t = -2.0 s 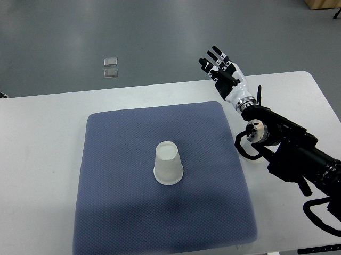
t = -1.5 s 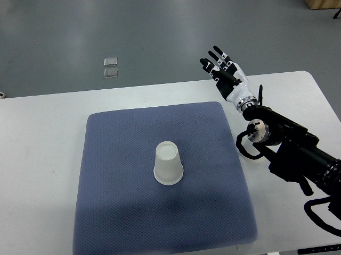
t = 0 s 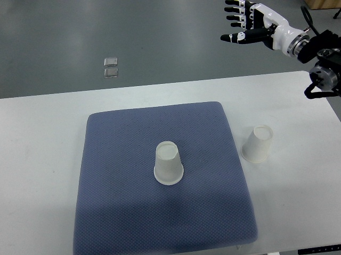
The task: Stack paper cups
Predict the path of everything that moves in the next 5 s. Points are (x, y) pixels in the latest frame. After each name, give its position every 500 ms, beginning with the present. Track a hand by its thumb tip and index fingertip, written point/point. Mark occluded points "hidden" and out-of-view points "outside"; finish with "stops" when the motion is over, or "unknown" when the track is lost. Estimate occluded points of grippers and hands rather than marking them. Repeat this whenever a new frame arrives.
white paper cup: (257, 145) (257, 145) (257, 145) (257, 145) (257, 145) (257, 145) (257, 144) (256, 143) (252, 131) (232, 118) (202, 115)
five-fingered robot hand: (221, 38)/(225, 2) (245, 85)/(231, 54) (269, 132)/(237, 106) (268, 141)/(235, 118) (267, 151)/(234, 130) (269, 150)/(236, 132) (267, 148)/(241, 135) (263, 145)/(244, 137) (259, 133)/(242, 126) (240, 119)/(221, 112) (210, 116)/(189, 110)

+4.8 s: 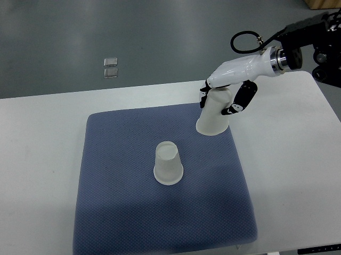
white paper cup: (214, 112) (184, 120) (180, 125) (176, 131) (172, 136) (171, 140) (170, 143) (169, 149) (169, 154) (168, 158) (167, 159)
five-fingered robot hand: (222, 113)/(201, 107) (193, 120)/(170, 115) (188, 125)/(166, 120) (184, 131)/(162, 126) (180, 136)/(158, 131) (181, 141)/(158, 134) (182, 146)/(158, 138) (183, 153)/(158, 144) (184, 151)/(156, 142) (185, 145)/(155, 135) (183, 121)/(155, 103)

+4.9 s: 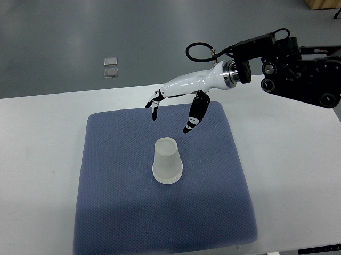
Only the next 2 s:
five-fingered robot hand: (184, 132)/(154, 120) (177, 78)/(158, 42) (193, 31)/(196, 6) (207, 50)/(203, 27) (221, 69)/(211, 48)

